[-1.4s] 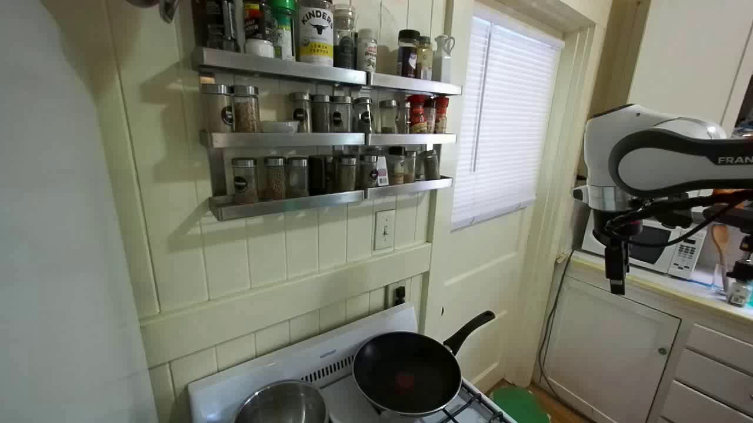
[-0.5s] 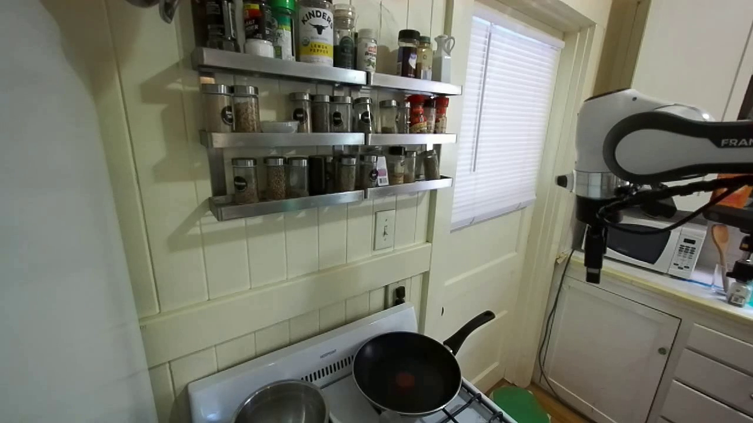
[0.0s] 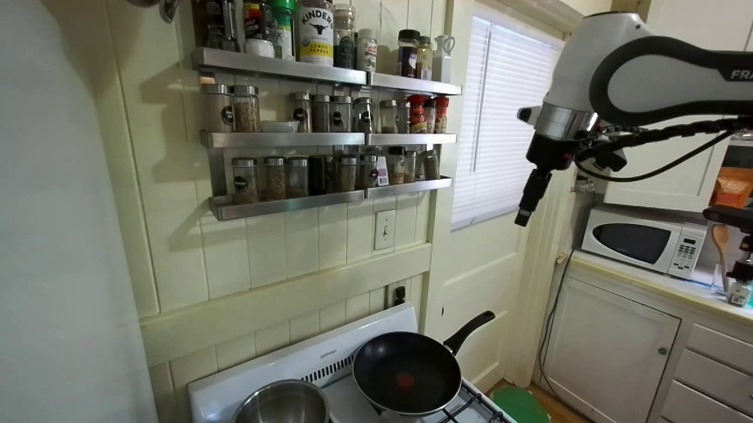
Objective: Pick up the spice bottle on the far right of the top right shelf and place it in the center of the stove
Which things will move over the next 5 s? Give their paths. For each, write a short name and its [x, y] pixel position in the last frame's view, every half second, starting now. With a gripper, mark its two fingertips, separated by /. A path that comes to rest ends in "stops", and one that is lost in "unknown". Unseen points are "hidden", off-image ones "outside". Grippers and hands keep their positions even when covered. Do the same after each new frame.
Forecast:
gripper: [528, 207]/[521, 224] [502, 149]/[489, 163] [502, 133]/[489, 147] [502, 133]/[489, 147] [494, 110]/[480, 123] [491, 26]/[471, 35] [491, 32]/[467, 36] [488, 34]/[464, 36] [473, 57]/[448, 57] [463, 55]/[437, 54] [466, 50]/[441, 48]

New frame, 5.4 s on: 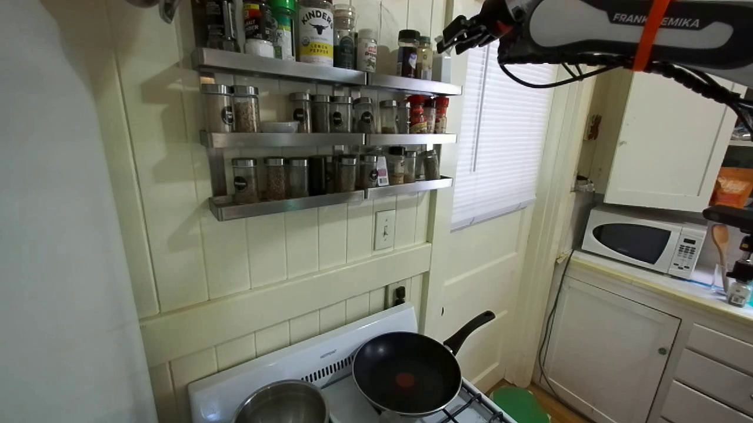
gripper: [457, 50]/[439, 50] [451, 54]/[433, 53] [447, 58]/[427, 57] [442, 59]/[423, 56] [439, 59]/[419, 55] [437, 60]/[417, 55] [436, 61]/[416, 56] [436, 59]/[417, 53] [438, 59]/[419, 54] [436, 63]/[417, 59] [428, 69]/[413, 66]

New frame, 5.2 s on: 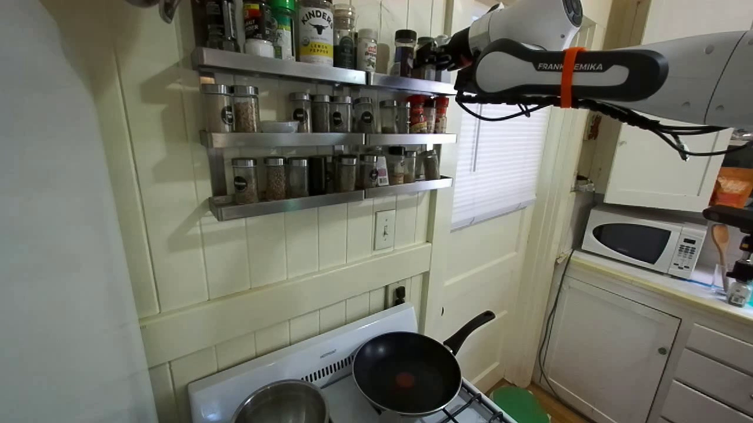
glass bottle of tan spice: [425, 61] [442, 45] [458, 30] [476, 18] [483, 75] [465, 166] [457, 216] [457, 220] [448, 248] [422, 296] [411, 330]
gripper: [428, 69]/[413, 66] [430, 52]/[414, 48] [445, 23]/[429, 21] [480, 24]/[465, 22] [492, 78]/[482, 73] [463, 167]/[457, 167] [453, 223]/[451, 231] [454, 221]/[452, 228] [446, 244]/[443, 252] [420, 301]/[415, 313] [399, 328]/[394, 342]

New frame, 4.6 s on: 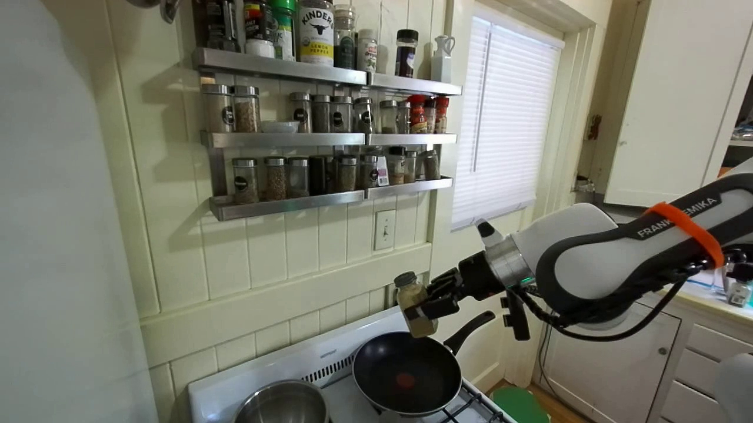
glass bottle of tan spice: [416, 305] [410, 336] [403, 366] [396, 387] [389, 407] [384, 411] [379, 416] [375, 419] hidden hidden hidden
gripper: [414, 302]/[408, 316] [398, 339]/[394, 352] [398, 369]/[396, 382] [395, 393]/[395, 411] [385, 404]/outside [377, 415]/outside outside outside outside outside outside

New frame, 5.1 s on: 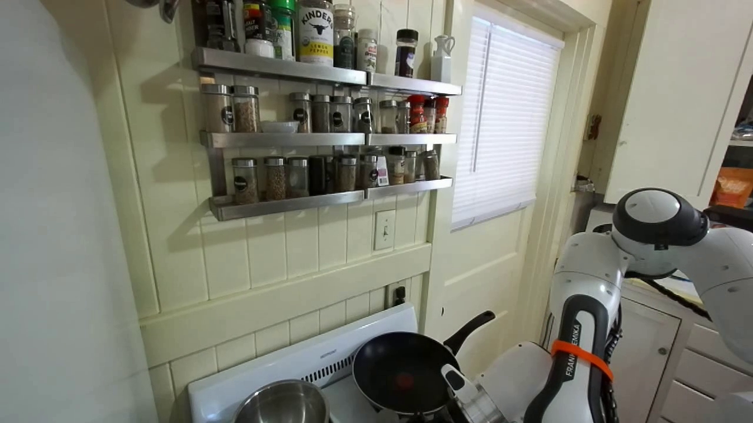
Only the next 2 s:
gripper: outside outside outside outside [366, 408]/outside

